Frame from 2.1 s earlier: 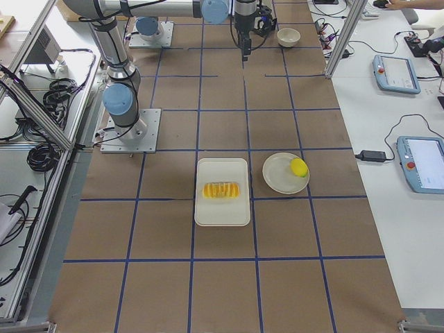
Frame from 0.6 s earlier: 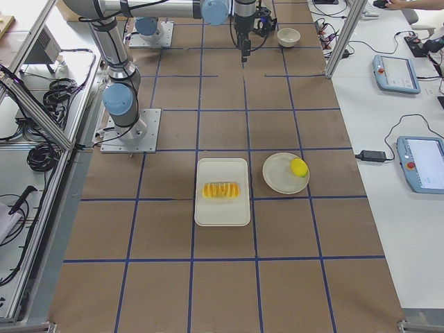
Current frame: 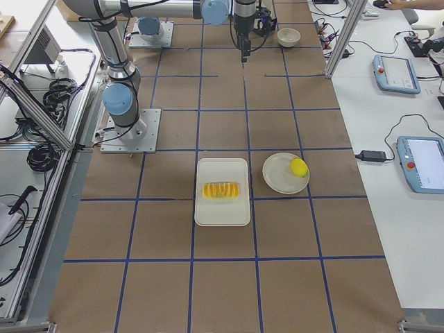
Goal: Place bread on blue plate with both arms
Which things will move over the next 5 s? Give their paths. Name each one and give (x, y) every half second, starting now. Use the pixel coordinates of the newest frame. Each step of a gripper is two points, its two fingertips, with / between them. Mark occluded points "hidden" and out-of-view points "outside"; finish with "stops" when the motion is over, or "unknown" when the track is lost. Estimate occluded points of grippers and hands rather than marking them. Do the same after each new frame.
yellow ridged bread: (221, 190) (221, 190) (221, 190) (221, 190) (221, 190) (221, 190) (221, 190) (221, 190) (221, 190) (221, 190) (228, 179)
black robot gripper: (244, 62)/(244, 58) (244, 63)/(244, 58) (245, 64)/(245, 59) (243, 76)/(243, 71) (239, 103)/(240, 97) (236, 129)/(237, 123) (233, 154)/(235, 147) (231, 179)/(232, 171) (229, 201)/(230, 192) (230, 199)/(231, 191) (237, 185)/(238, 178)

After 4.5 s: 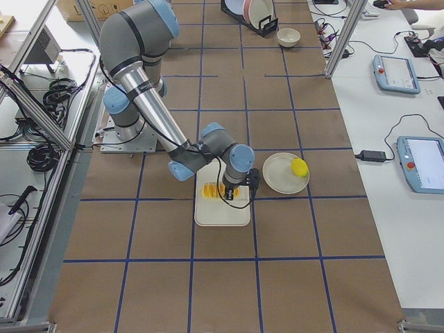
yellow ridged bread: (221, 190) (228, 179) (235, 167) (239, 140) (242, 106) (244, 78) (241, 75) (237, 71) (246, 69) (255, 67) (260, 66)
blue plate: (236, 3) hidden hidden hidden hidden hidden hidden (255, 71) stops
black robot gripper: (230, 199)/(231, 191) (238, 184)/(238, 177) (246, 170)/(245, 164) (249, 140)/(248, 135) (251, 105)/(249, 100) (251, 76)/(250, 72) (248, 73)/(247, 68) (245, 70)/(244, 65) (253, 67)/(251, 63) (262, 65)/(260, 62) (268, 63)/(265, 60)

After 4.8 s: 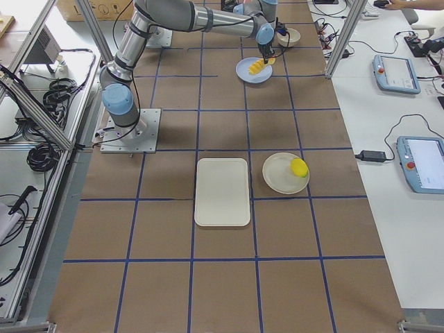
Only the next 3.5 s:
black robot gripper: (268, 64)/(265, 60) (269, 62)/(266, 58) (270, 61)/(267, 56) (272, 59)/(268, 54) (269, 59)/(266, 54) (267, 60)/(264, 54) (260, 59)/(258, 53) (254, 58)/(253, 53)

